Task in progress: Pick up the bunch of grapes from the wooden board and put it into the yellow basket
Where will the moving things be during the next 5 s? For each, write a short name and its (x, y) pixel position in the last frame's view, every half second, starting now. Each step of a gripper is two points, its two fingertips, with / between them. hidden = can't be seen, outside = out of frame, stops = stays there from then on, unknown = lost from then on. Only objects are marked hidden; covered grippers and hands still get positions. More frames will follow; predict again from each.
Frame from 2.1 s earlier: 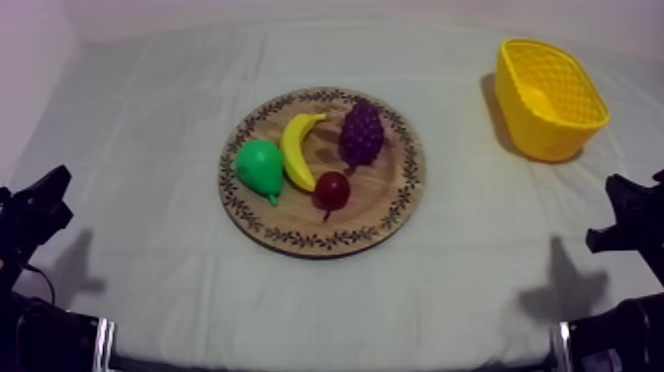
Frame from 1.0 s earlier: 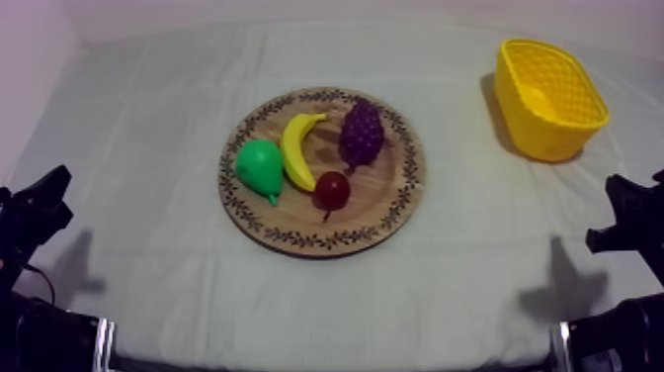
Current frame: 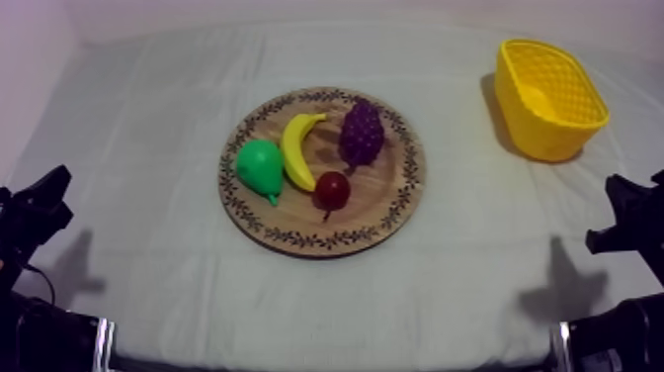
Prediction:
robot's right gripper: (617, 190)/(617, 190) (617, 192)/(618, 191) (631, 157)/(632, 157) (630, 89)/(631, 89) (584, 29)/(585, 29) (500, 4)/(500, 4) (434, 13)/(434, 13) (392, 30)/(392, 30) (375, 51)/(379, 50) (347, 77)/(398, 58) (339, 87)/(400, 65)

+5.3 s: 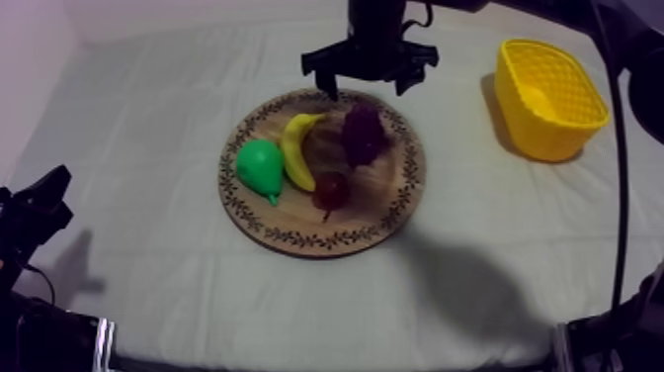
purple bunch of grapes: (362, 135) (362, 135) (366, 138) (375, 124) (430, 71) (513, 33) (558, 36) (561, 66) (546, 100) (548, 106) (548, 106)
robot's right gripper: (341, 104)/(400, 82) (345, 133)/(398, 112) (350, 137)/(388, 121) (358, 123)/(396, 107) (409, 62)/(450, 49) (497, 19)/(536, 12) (544, 25)/(580, 22) (546, 63)/(580, 60) (536, 78)/(577, 73) (555, 65)/(600, 62) (597, 63)/(632, 64)

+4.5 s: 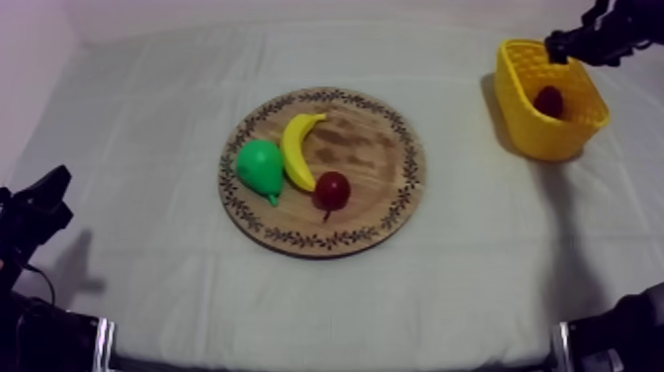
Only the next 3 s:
robot's right gripper: (555, 65)/(600, 62) (597, 63)/(632, 64) (597, 104)/(625, 99) (595, 170)/(617, 158) (609, 186)/(612, 185) (619, 192)/(619, 192) (619, 193)/(619, 193)

